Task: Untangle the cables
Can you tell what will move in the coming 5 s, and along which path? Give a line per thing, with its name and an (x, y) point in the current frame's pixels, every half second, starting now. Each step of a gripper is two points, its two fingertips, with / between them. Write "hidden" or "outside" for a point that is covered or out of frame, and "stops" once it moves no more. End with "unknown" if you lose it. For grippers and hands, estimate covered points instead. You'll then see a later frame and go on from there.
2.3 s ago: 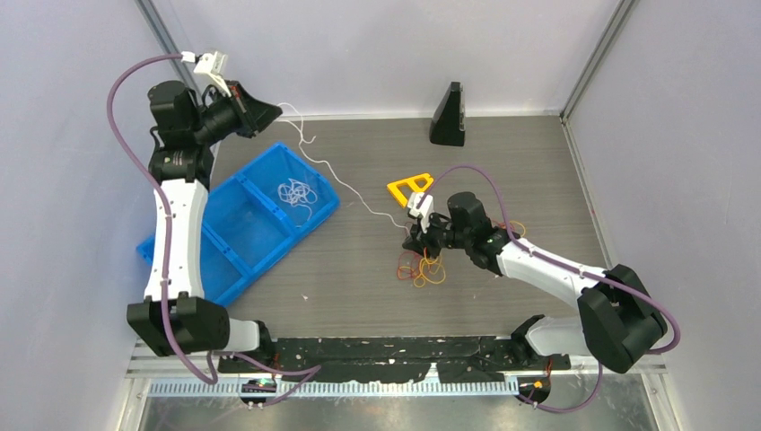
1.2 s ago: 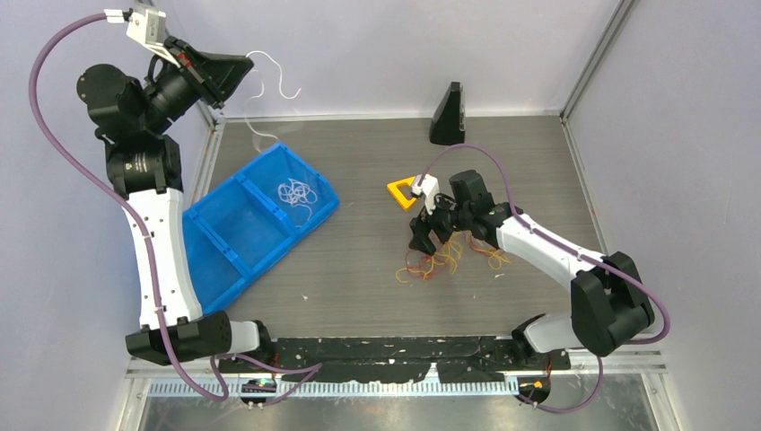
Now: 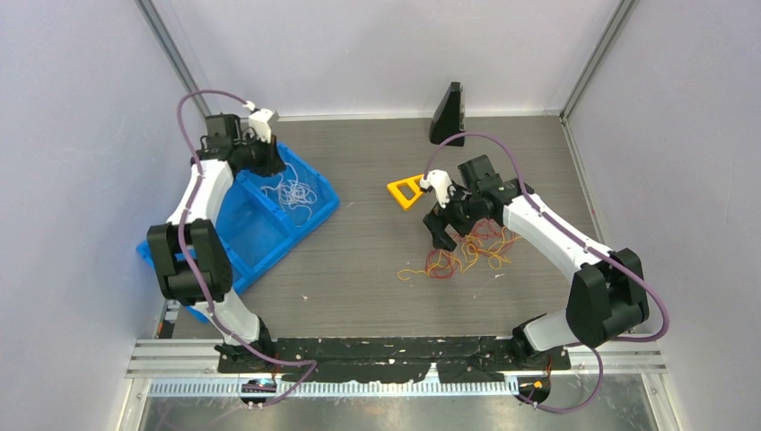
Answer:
red cable: (478, 240) (480, 239) (480, 239) (480, 239) (479, 239) (477, 239) (442, 232) (427, 233) (411, 198) (365, 129) (268, 137)
orange cable: (447, 258) (447, 258) (441, 257) (439, 256) (439, 256) (439, 256) (429, 256) (429, 256) (424, 258) (416, 264) (417, 266)
orange cable: (490, 246) (491, 245) (491, 245) (491, 243) (491, 243) (490, 243) (449, 243) (449, 246) (446, 245) (428, 247) (428, 246)
red cable: (446, 260) (446, 260) (443, 259) (443, 259) (442, 258) (442, 258) (438, 258) (438, 258) (434, 261) (426, 266) (428, 270)
robot's left gripper: (285, 166)/(287, 166) (276, 143)/(298, 152) (299, 172)/(317, 184) (318, 187)/(335, 211) (395, 229)/(404, 255) (408, 208)/(419, 228) (413, 169)/(422, 203) (415, 192)/(415, 193) (404, 155)/(404, 156) (354, 75)/(355, 76) (257, 43)/(259, 44)
robot's right gripper: (435, 246)/(451, 221) (441, 258)/(453, 236) (431, 254)/(431, 253) (407, 220)/(409, 208) (466, 232)/(480, 220) (463, 228)/(464, 227) (428, 196)/(429, 196) (418, 206)/(428, 178) (405, 223)/(420, 203) (415, 227)/(420, 224) (416, 244)/(429, 236)

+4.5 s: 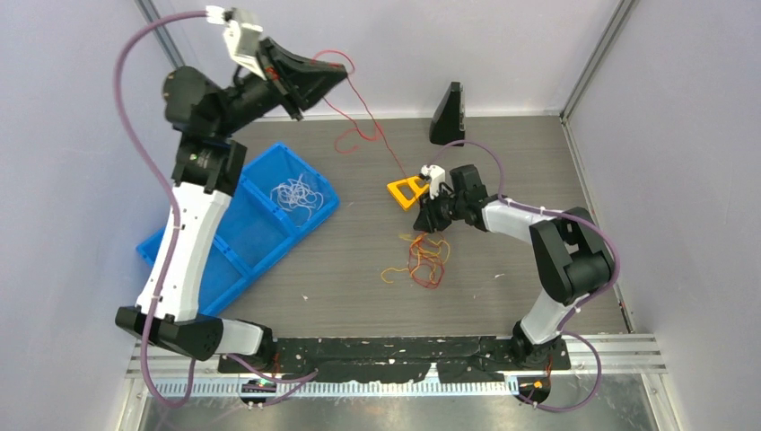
red cable: (361, 124) (261, 138) (222, 168) (227, 196) (237, 215) (246, 231) stops
orange cable: (427, 248) (428, 246) (410, 242) stops
robot's left gripper: (346, 68)/(347, 69) (250, 43)/(251, 44) (208, 83)/(210, 83) (211, 132)/(213, 132) (240, 178)/(241, 178) (231, 176)/(260, 183) (366, 212)/(378, 230) (406, 247)/(417, 262) (416, 250)/(424, 263) (417, 258)/(423, 267) (417, 268)/(417, 269)
robot's right gripper: (415, 227)/(419, 224) (417, 244)/(429, 237) (415, 241)/(433, 228) (421, 237)/(439, 223) (430, 236)/(449, 222) (436, 244)/(455, 230) (437, 248)/(451, 240) (436, 250)/(445, 247) (436, 253)/(444, 251) stops

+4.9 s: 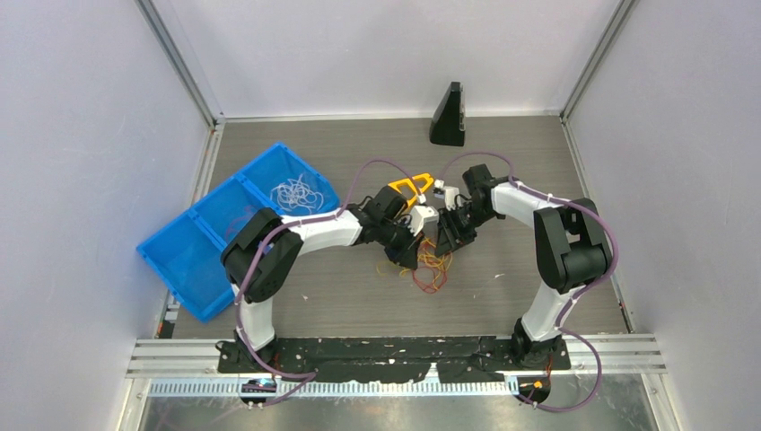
orange cable: (419, 264) (422, 264) (424, 262) (423, 258) (422, 249) (421, 249) (420, 250) (420, 250) (419, 250) (417, 244) (407, 203)
red cable: (428, 270) (424, 269) (422, 268) (420, 264) (415, 256) (415, 257) (415, 257) (415, 257) (416, 259) (420, 268) (437, 275)
robot's left gripper: (417, 266)/(418, 268) (395, 215)/(395, 216) (334, 143)/(338, 148) (387, 213)/(393, 234) (414, 223)/(418, 235) (423, 234)/(426, 239) (430, 236)/(433, 241) (431, 236)/(433, 239) (431, 238)/(432, 240) (430, 222)/(430, 223) (387, 157)/(387, 158)
robot's right gripper: (437, 255)/(444, 253) (442, 256)/(446, 255) (444, 256)/(445, 255) (429, 236)/(430, 236) (425, 240)/(425, 240) (425, 238)/(425, 237) (424, 238)/(424, 238) (423, 238)/(424, 237) (423, 238)/(424, 237) (423, 244)/(427, 243) (425, 245)/(429, 243)

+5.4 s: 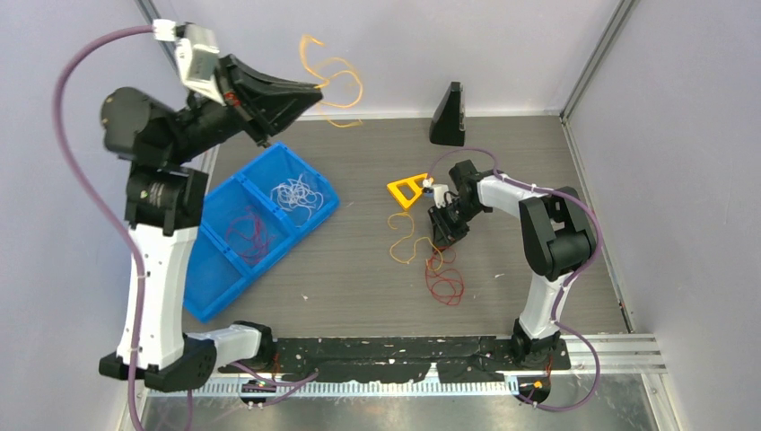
orange cable: (334, 82) (284, 153) (227, 234) (198, 244) (206, 260) (209, 268) hidden hidden (210, 271) stops
orange cable: (411, 244) (411, 244) (411, 244) (411, 244) (411, 244) (411, 244) (411, 244) (411, 244) (411, 244) (408, 238) (346, 140)
robot's left gripper: (320, 87)/(321, 89) (244, 155)/(246, 155) (192, 215)/(193, 214) (143, 209)/(145, 209) (180, 232)/(182, 232) (177, 233)/(215, 229) (311, 209)/(331, 224) (387, 233)/(399, 249) (389, 242)/(403, 249) (398, 243)/(399, 243) (326, 145)/(327, 146)
robot's right gripper: (434, 252)/(438, 251) (435, 255)/(441, 252) (434, 253)/(444, 248) (430, 248)/(447, 237) (432, 252)/(449, 242) (435, 252)/(452, 241) (443, 254)/(457, 240) (441, 255)/(452, 250) (441, 256)/(446, 254) stops

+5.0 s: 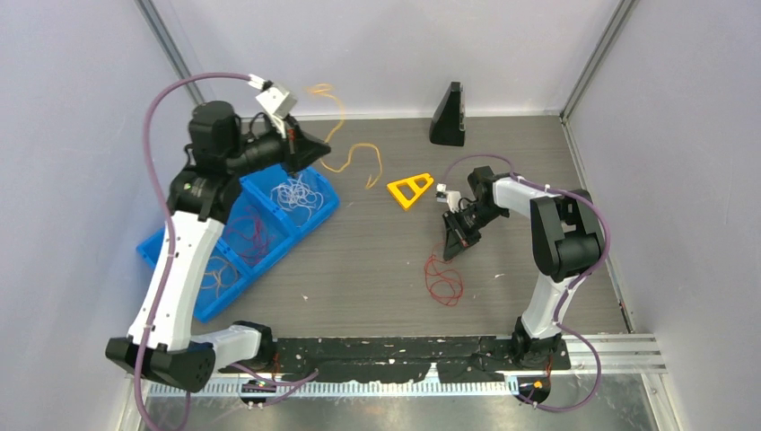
orange cable: (345, 138) (251, 220) (221, 248) (211, 255) (210, 268) (210, 273) (210, 273) (210, 273) hidden hidden (210, 273)
red cable: (444, 281) (444, 281) (444, 281) (444, 279) (444, 277) (443, 269) (440, 240) (414, 222) (407, 195) (339, 181) (260, 187)
robot's left gripper: (332, 147)/(333, 148) (248, 196)/(249, 196) (190, 238)/(192, 238) (161, 230)/(162, 230) (188, 263)/(189, 263) (157, 232)/(190, 233) (298, 188)/(320, 213) (374, 196)/(387, 227) (397, 200)/(401, 208) (329, 172)/(330, 173) (231, 184)/(232, 185)
robot's right gripper: (445, 258)/(446, 258) (446, 259)/(447, 259) (446, 257)/(446, 257) (447, 251)/(447, 251) (447, 252)/(447, 252) (447, 248)/(447, 248) (442, 219)/(443, 219) (426, 186)/(426, 185) (413, 170)/(413, 169) (409, 194)/(418, 173) (411, 214)/(422, 195)

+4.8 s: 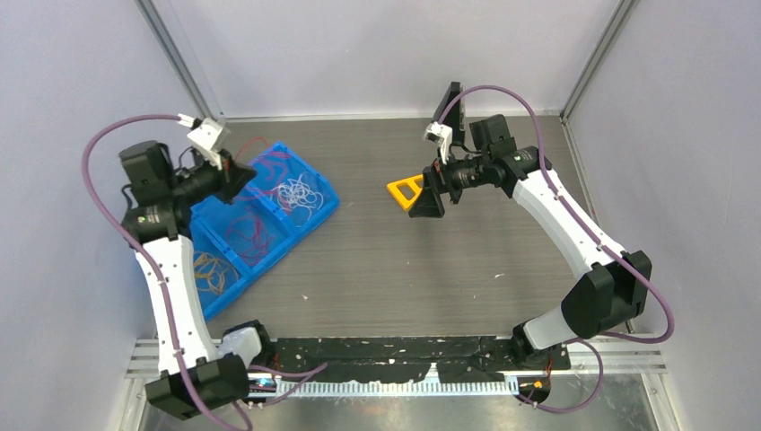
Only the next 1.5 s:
red cable: (266, 174) (249, 209) (239, 222) (238, 221)
robot's left gripper: (256, 169)/(257, 170) (229, 207)/(230, 208) (211, 174)/(237, 199) (256, 137)/(290, 159)
robot's right gripper: (410, 214)/(421, 195) (413, 217)/(426, 197) (419, 222)/(432, 201) (456, 183)/(478, 169)

